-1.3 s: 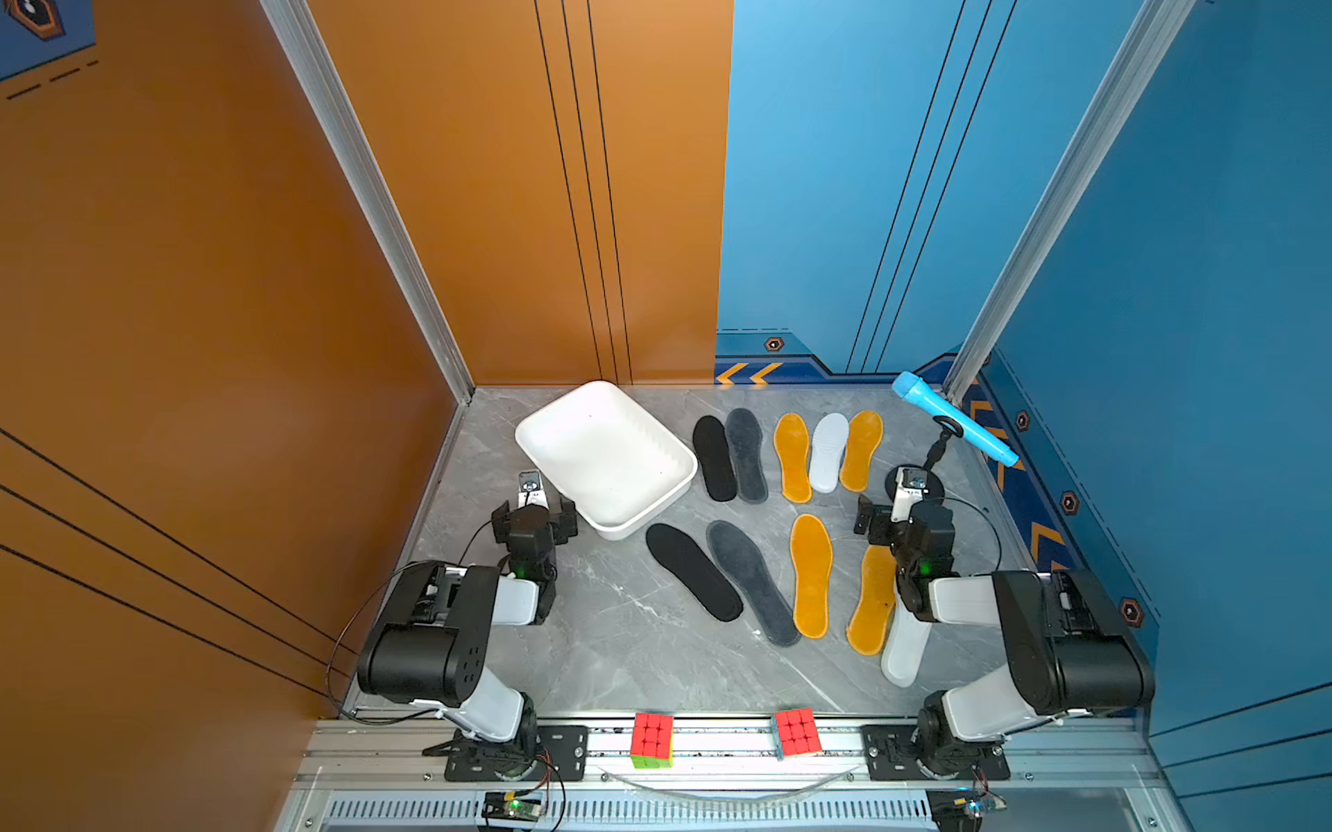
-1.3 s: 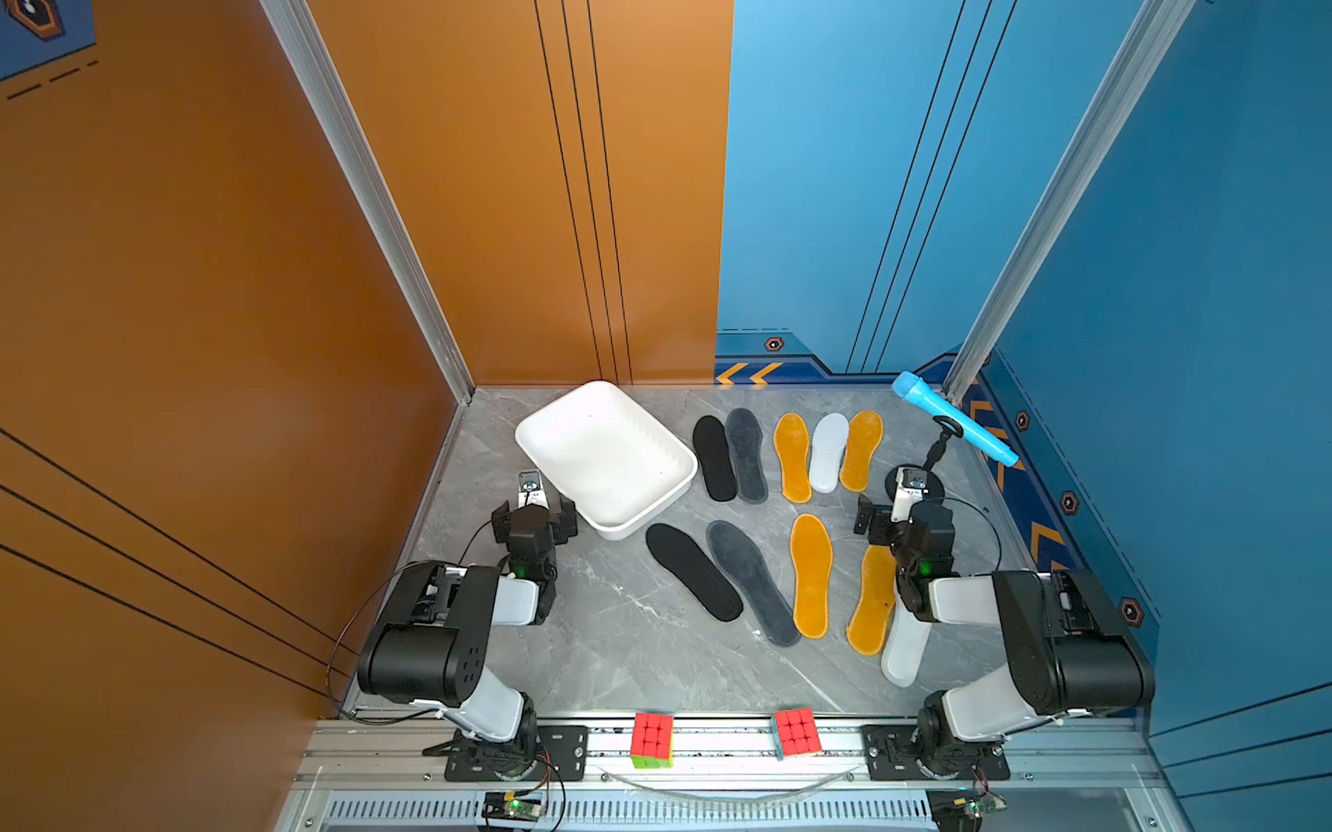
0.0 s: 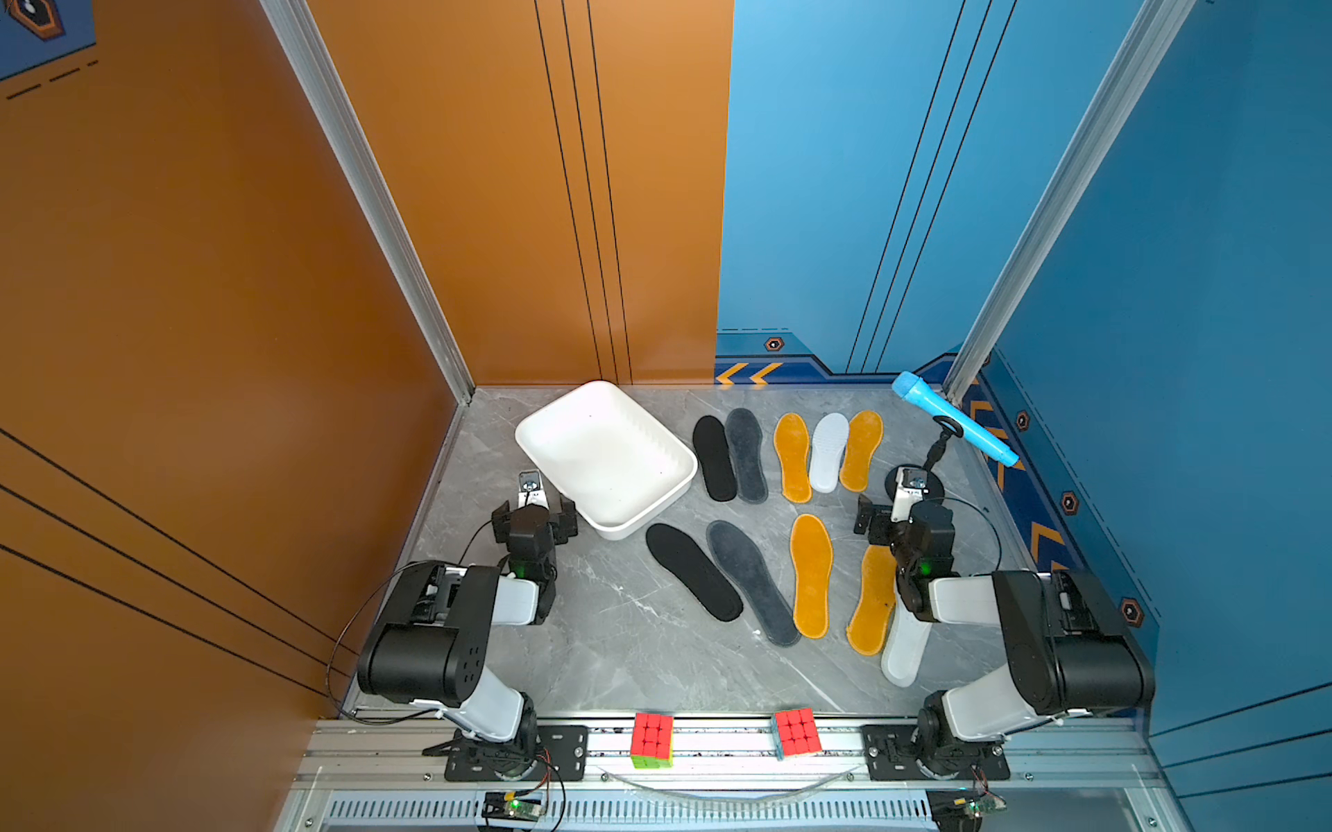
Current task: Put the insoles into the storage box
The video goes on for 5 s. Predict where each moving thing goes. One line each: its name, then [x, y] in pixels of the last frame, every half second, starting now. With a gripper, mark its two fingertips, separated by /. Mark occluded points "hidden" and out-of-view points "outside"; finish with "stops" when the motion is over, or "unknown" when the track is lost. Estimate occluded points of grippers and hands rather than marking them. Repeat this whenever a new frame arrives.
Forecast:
robot's left gripper: [511, 504]/[562, 498] [514, 503]/[564, 498] [510, 488]/[566, 483] [516, 484]/[570, 470] [542, 506]/[589, 487] [553, 501]/[596, 480] [573, 498]/[610, 477] [578, 492]/[613, 471] stops
robot's right gripper: [862, 498]/[912, 502] [862, 498]/[911, 502] [855, 447]/[901, 450] [741, 457]/[770, 457] [723, 480]/[746, 482] [720, 458]/[738, 460] [718, 466]/[733, 468] [722, 467]/[738, 467] [721, 472]/[729, 471] [729, 473]/[729, 473] [736, 466]/[736, 466]

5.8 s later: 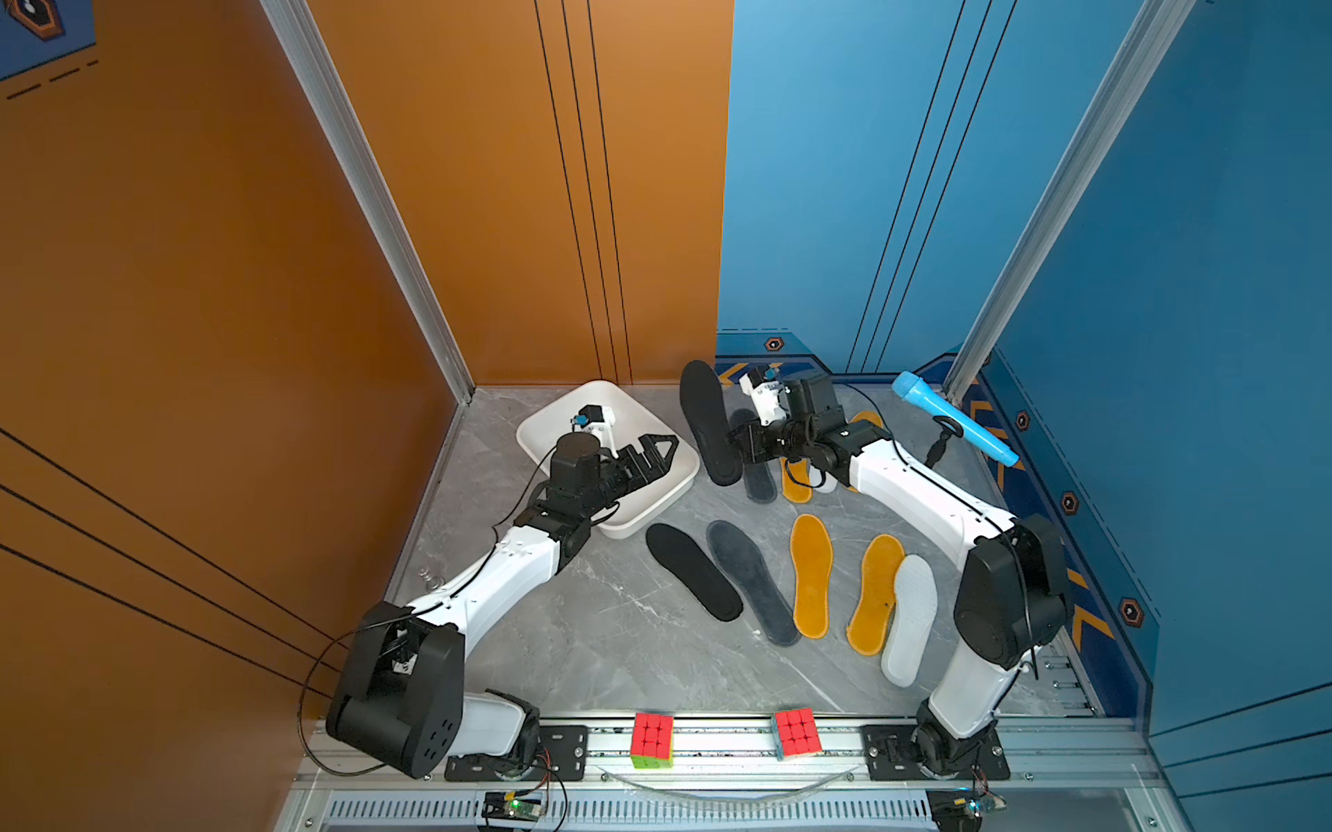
black insole: [710, 422] [655, 455] [644, 454] [638, 454] [628, 448] [605, 420] [606, 446] [601, 457] [595, 460] [599, 470] [597, 472]
robot's left gripper: [643, 458]/[676, 441] [630, 467]/[653, 451] [631, 477]/[644, 464] [641, 473]/[642, 473] [633, 467]/[634, 466] [602, 429]/[602, 427] [604, 461]/[605, 460] [601, 462]/[602, 460] [594, 470]/[595, 469] stops
robot's right gripper: [730, 437]/[731, 437] [674, 471]/[674, 470] [666, 467]/[667, 466] [666, 470]/[667, 470] [659, 445]/[671, 443] [704, 415]/[719, 414] [719, 429]/[733, 429] [710, 442]/[724, 445] [712, 451]/[725, 454] stops

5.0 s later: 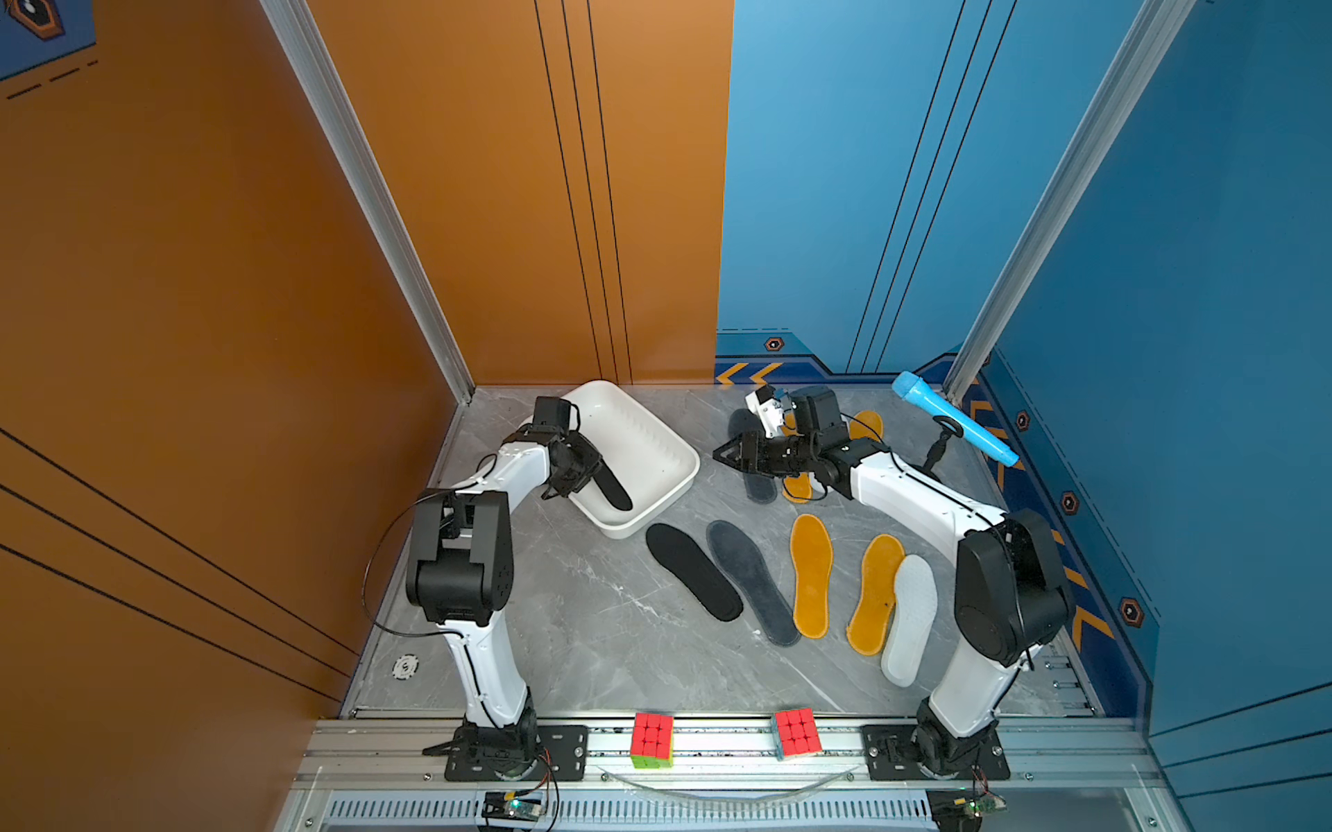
robot's left gripper: [589, 477]/[598, 467] [580, 469]/[594, 454] [585, 465]/[612, 430] [577, 483]/[600, 446] stops
robot's right gripper: [715, 455]/[728, 459] [718, 471]/[731, 474] [701, 550]/[718, 543] [703, 557]/[720, 549] [698, 565]/[715, 557] [695, 568]/[707, 561] [695, 571]/[699, 568] [701, 566]/[701, 566] [712, 544]/[713, 544] [706, 558]/[718, 550] [691, 549]/[706, 540]

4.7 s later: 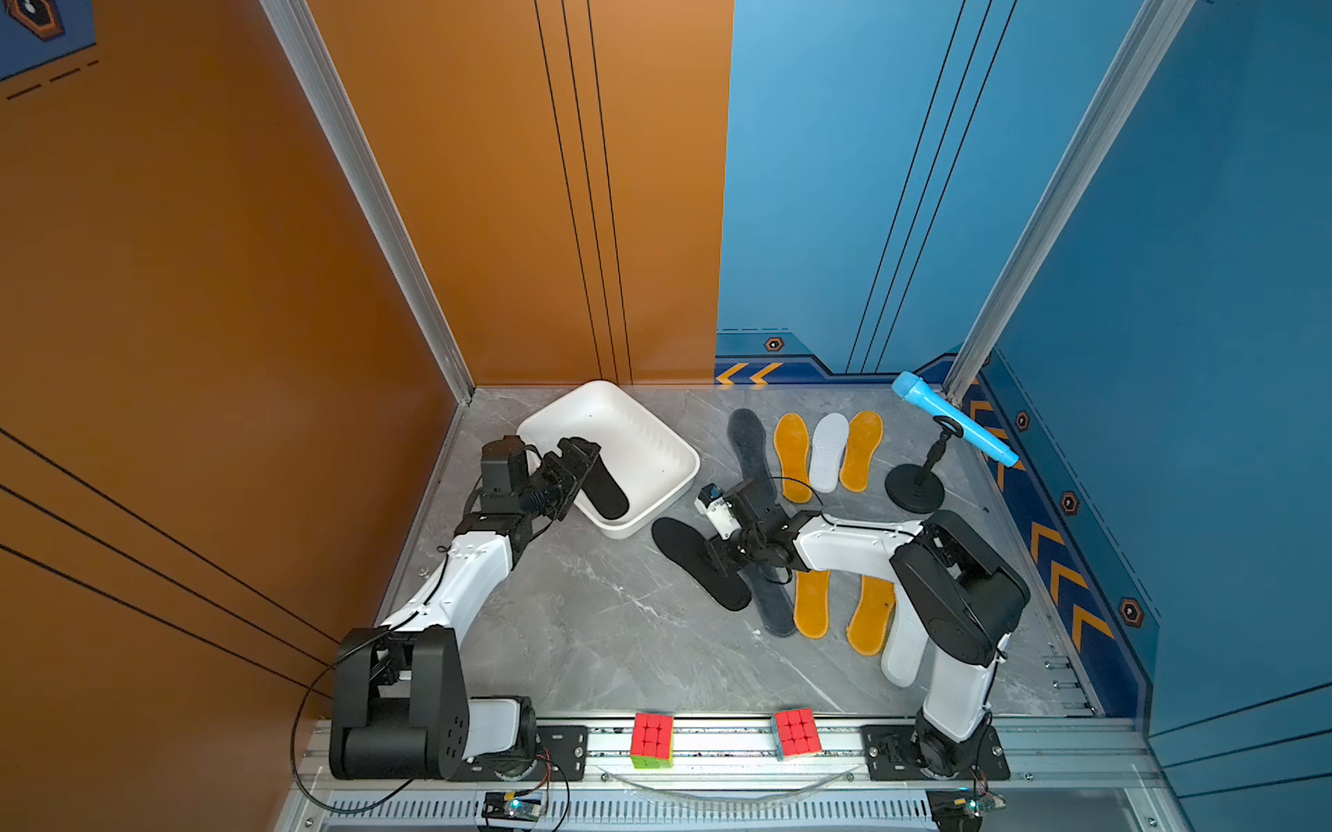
black insole: [699, 562] [699, 562] [699, 562] [699, 562] [699, 562] [699, 562] [703, 577] [702, 549] [690, 470] [670, 460] [664, 460]
robot's left gripper: [579, 484]/[598, 447] [578, 484]/[597, 447] [578, 484]/[597, 447] [578, 483]/[597, 446] [577, 484]/[596, 447] [577, 484]/[596, 447] [577, 484]/[596, 447] [577, 490]/[596, 453] [615, 482]/[637, 450] [646, 466]/[662, 445] [650, 459]/[656, 451]
robot's right gripper: [701, 557]/[715, 548] [693, 552]/[706, 543] [693, 552]/[707, 541] [694, 554]/[710, 539] [698, 558]/[713, 545] [705, 553]/[707, 552] [709, 563]/[709, 563] [710, 539]/[710, 538] [703, 453]/[703, 452] [680, 446]/[680, 446] [675, 446]/[675, 446]

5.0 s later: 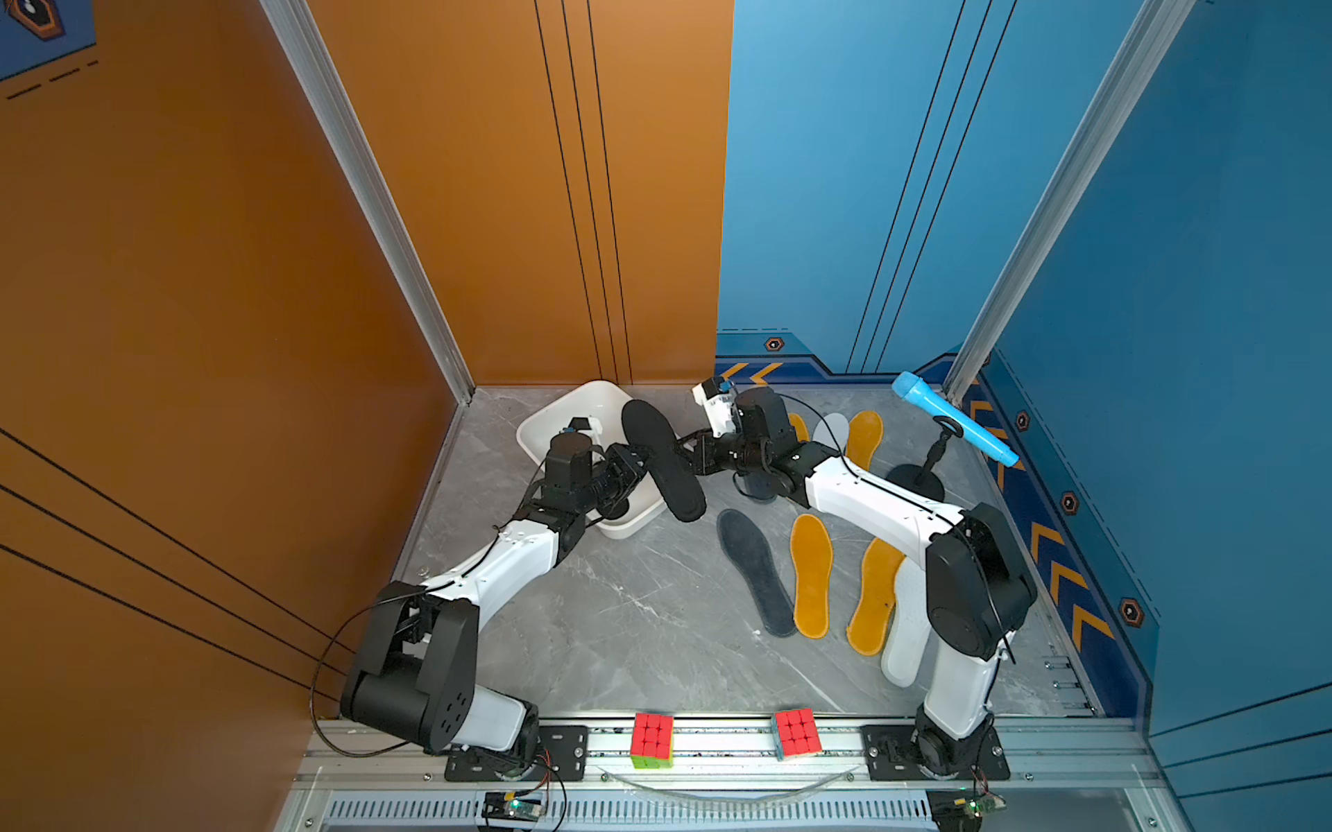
black insole: [664, 460] [658, 454] [642, 441] [632, 431] [633, 437] [633, 443] stops
robot's left gripper: [650, 458]/[655, 451] [652, 454]/[653, 452] [617, 437]/[617, 435] [619, 422]/[619, 420] [621, 433]/[621, 431] [622, 440]/[623, 439] [616, 449]/[623, 435] [608, 453]/[623, 426] [600, 444]/[622, 408] [614, 470]/[641, 436] [619, 465]/[644, 432]
robot's right gripper: [675, 446]/[675, 446] [674, 446]/[679, 446] [711, 429]/[722, 428] [768, 450]/[779, 449] [766, 464]/[775, 464] [755, 465]/[763, 466] [757, 462]/[765, 463] [759, 478]/[771, 480] [758, 528]/[774, 529] [755, 559]/[773, 556] [763, 494]/[783, 494]

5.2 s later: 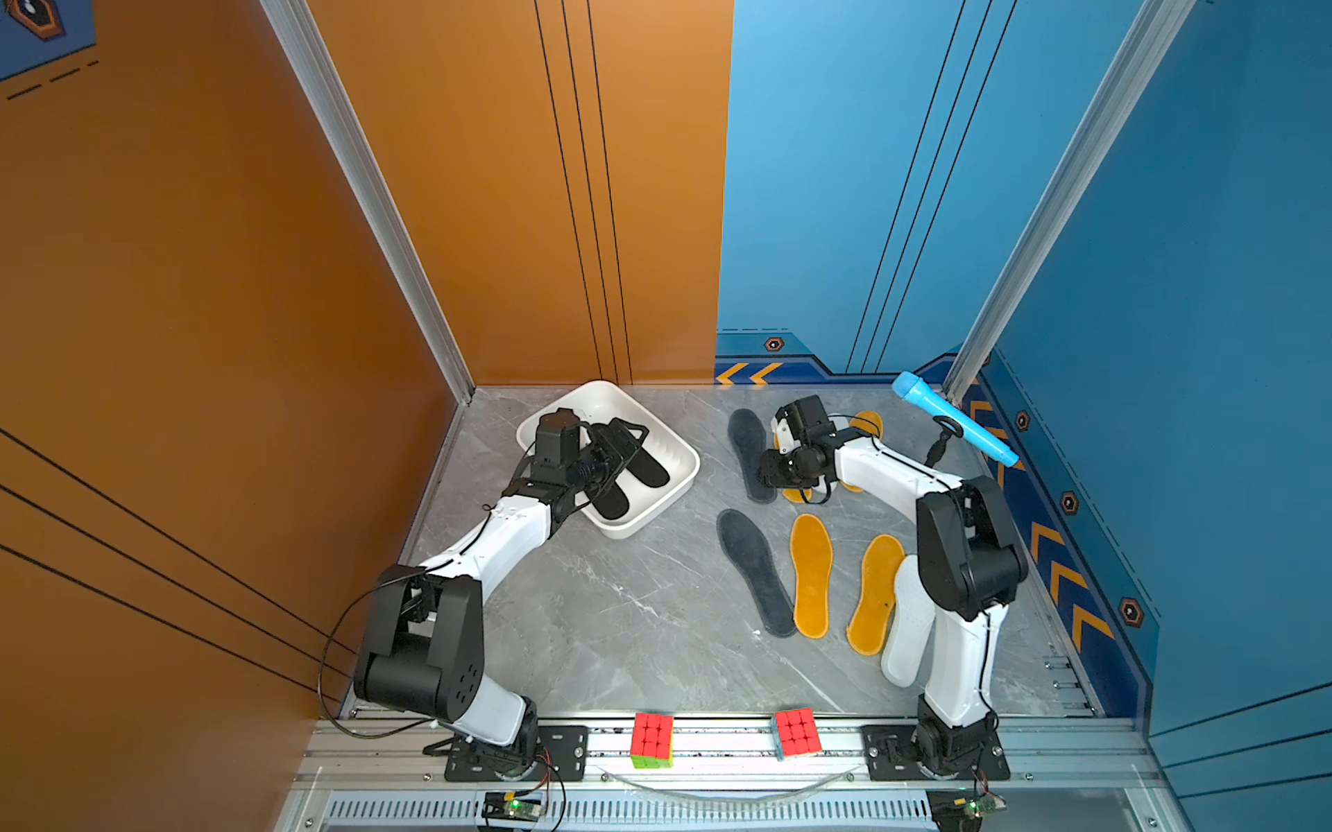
robot's right gripper: [757, 478]/[777, 478] [752, 479]/[772, 479] [761, 475]/[780, 474] [759, 472]/[778, 471] [733, 490]/[751, 488] [750, 475]/[768, 474] [754, 482]/[772, 480] [751, 466]/[770, 463] [752, 463]/[771, 459] [757, 480]/[774, 477] [752, 485]/[755, 484]

